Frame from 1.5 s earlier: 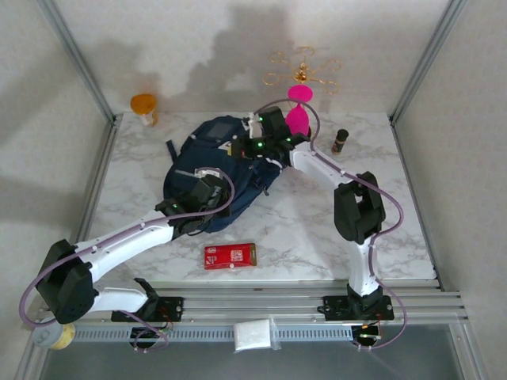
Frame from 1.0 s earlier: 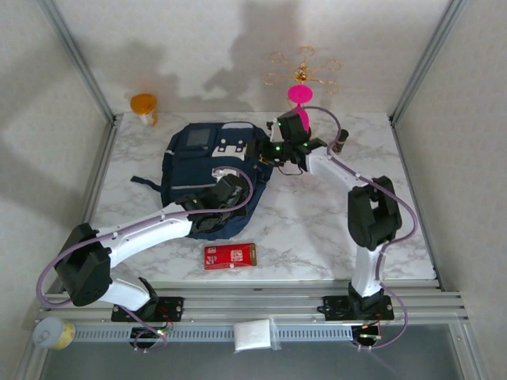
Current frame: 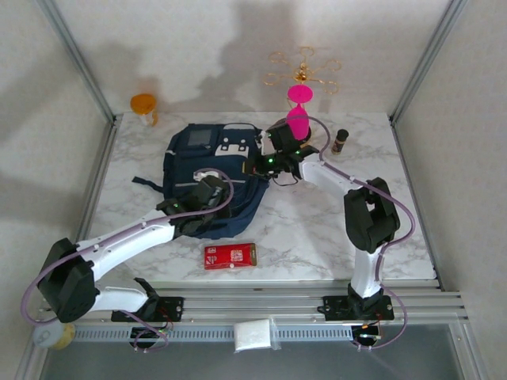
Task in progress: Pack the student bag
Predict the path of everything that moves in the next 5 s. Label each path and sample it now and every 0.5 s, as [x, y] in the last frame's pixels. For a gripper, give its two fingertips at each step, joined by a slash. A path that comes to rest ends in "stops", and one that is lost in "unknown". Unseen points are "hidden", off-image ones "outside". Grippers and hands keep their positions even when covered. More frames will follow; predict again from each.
navy blue backpack: [215, 177] [218, 177] [222, 177] [224, 177] [225, 177] [233, 179] [237, 180] [239, 179] stops
robot's left gripper: [224, 201]/[224, 201] [217, 201]/[217, 201] [220, 200]/[220, 200] [220, 198]/[220, 198] [216, 198]/[216, 198] [203, 199]/[203, 199] [213, 203]/[213, 203] [205, 192]/[205, 192] [208, 183]/[208, 183] [206, 182]/[207, 182] [200, 175]/[200, 175]
robot's right gripper: [245, 171]/[245, 171] [250, 171]/[260, 174] [241, 178]/[251, 183] [237, 175]/[247, 180] [235, 181]/[236, 181] [260, 173]/[261, 174] [238, 177]/[245, 181] [250, 173]/[250, 174] [258, 172]/[259, 172] stops

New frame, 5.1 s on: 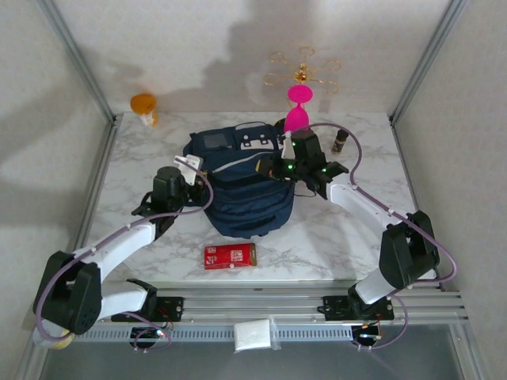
red pencil case: [230, 256] [230, 256] [230, 256] [230, 256] [230, 256] [229, 255] [230, 252] [231, 248] [234, 244] [251, 232] [277, 211]
robot's left gripper: [200, 173]/[200, 173] [179, 170]/[191, 170] [192, 218]/[206, 212] [200, 256]/[215, 251] [199, 257]/[208, 254] [201, 255]/[206, 253] [203, 253]/[207, 251] [208, 249]/[211, 247] [208, 249]/[212, 247] [211, 249]/[219, 245] [214, 200]/[237, 201]
robot's right gripper: [259, 168]/[260, 169] [256, 164]/[259, 165] [273, 208]/[287, 211] [259, 251]/[275, 253] [251, 252]/[266, 256] [246, 252]/[260, 256] [242, 246]/[254, 249] [244, 244]/[252, 246] [252, 245]/[256, 245] [261, 235]/[262, 235] [299, 213]/[300, 213]

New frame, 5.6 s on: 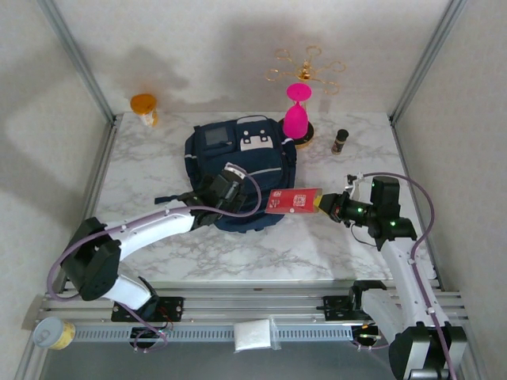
navy blue backpack: [241, 173] [241, 173] [241, 173] [241, 173] [238, 174] [226, 179] [221, 181] stops
red pencil case: [294, 200] [293, 197] [291, 184] [286, 178] [263, 179] [241, 174] [234, 174] stops
robot's left gripper: [214, 180]/[237, 193] [220, 168]/[235, 178] [221, 174]/[241, 188] [224, 173]/[236, 180] [233, 172]/[234, 172] [226, 174]/[226, 174] [223, 170]/[224, 170] [226, 172]/[227, 172] [231, 172]/[231, 172] [237, 172]/[237, 172] [238, 173]/[238, 173]
robot's right gripper: [315, 203]/[315, 203] [314, 199]/[314, 199] [311, 188]/[311, 188] [309, 180]/[309, 180] [281, 178]/[281, 178] [245, 167]/[245, 168] [247, 166]/[256, 170] [260, 180]/[265, 181] [252, 170]/[252, 171] [264, 169]/[266, 169] [252, 180]/[252, 180]

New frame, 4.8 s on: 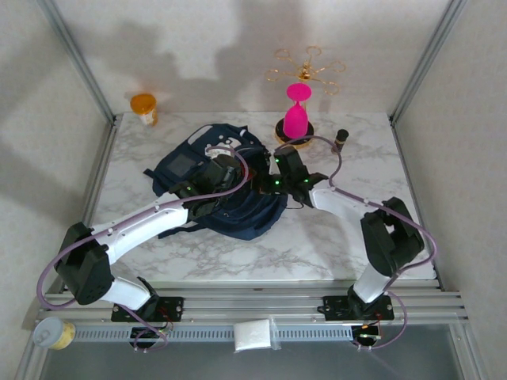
robot's left gripper: [237, 172]/[238, 172] [238, 174]/[239, 174] [244, 187]/[255, 187] [185, 192]/[202, 184] [181, 189]/[194, 179] [185, 195]/[197, 185] [186, 195]/[198, 185] [187, 197]/[197, 186] [195, 199]/[200, 192] [187, 192]/[192, 184] [193, 191]/[199, 182]
robot's right gripper: [253, 184]/[253, 185] [251, 168]/[251, 168] [269, 179]/[274, 180] [238, 216]/[250, 215] [212, 223]/[223, 222] [209, 219]/[218, 219] [213, 215]/[218, 216] [215, 211]/[215, 210] [224, 214]/[224, 214] [250, 212]/[250, 212] [221, 221]/[227, 219]

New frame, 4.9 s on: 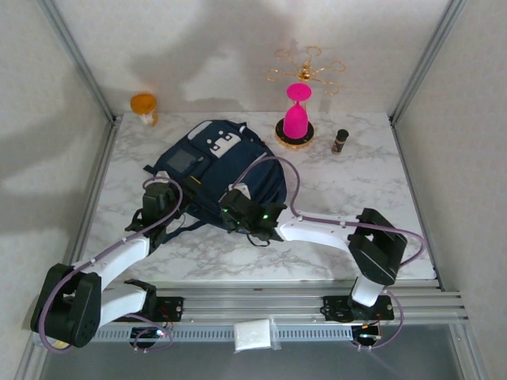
navy blue backpack: [220, 175] [221, 173] [221, 172] [221, 172] [221, 173] [221, 173] [222, 173] [222, 173] [222, 172] [214, 173] [196, 177]
robot's left gripper: [191, 190]/[196, 181] [202, 187]/[207, 179] [203, 186]/[208, 179] [204, 187]/[209, 180] [204, 187]/[209, 179] [212, 187]/[214, 184] [208, 184]/[208, 184] [213, 195]/[217, 186] [233, 200]/[236, 193] [229, 196]/[229, 196] [174, 198]/[174, 198]
robot's right gripper: [228, 217]/[233, 216] [214, 217]/[224, 216] [220, 210]/[231, 210] [223, 211]/[230, 210] [225, 206]/[225, 206] [230, 207]/[230, 207] [250, 201]/[250, 201] [244, 204]/[244, 204] [245, 203]/[245, 203] [249, 201]/[249, 201] [252, 198]/[252, 198]

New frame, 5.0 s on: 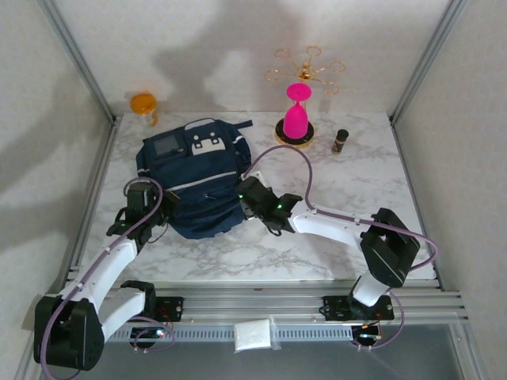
navy blue backpack: [196, 177] [195, 176] [195, 176] [195, 175] [195, 175] [195, 176] [203, 181] [218, 186] [223, 184] stops
robot's left gripper: [174, 198]/[174, 198] [179, 196]/[179, 196] [179, 196]/[180, 196] [180, 195]/[180, 195] [180, 195]/[180, 195] [180, 194]/[181, 194] [181, 197]/[181, 197] [179, 191]/[180, 189] [197, 204]/[203, 190] [214, 206]/[216, 201] [207, 198]/[207, 197]
robot's right gripper: [251, 198]/[252, 198] [223, 201]/[233, 195] [217, 205]/[226, 194] [214, 201]/[223, 190] [214, 194]/[217, 190] [222, 194]/[222, 194] [246, 188]/[246, 188] [238, 219]/[238, 219] [229, 219]/[229, 219] [231, 219]/[232, 219] [247, 205]/[247, 205]

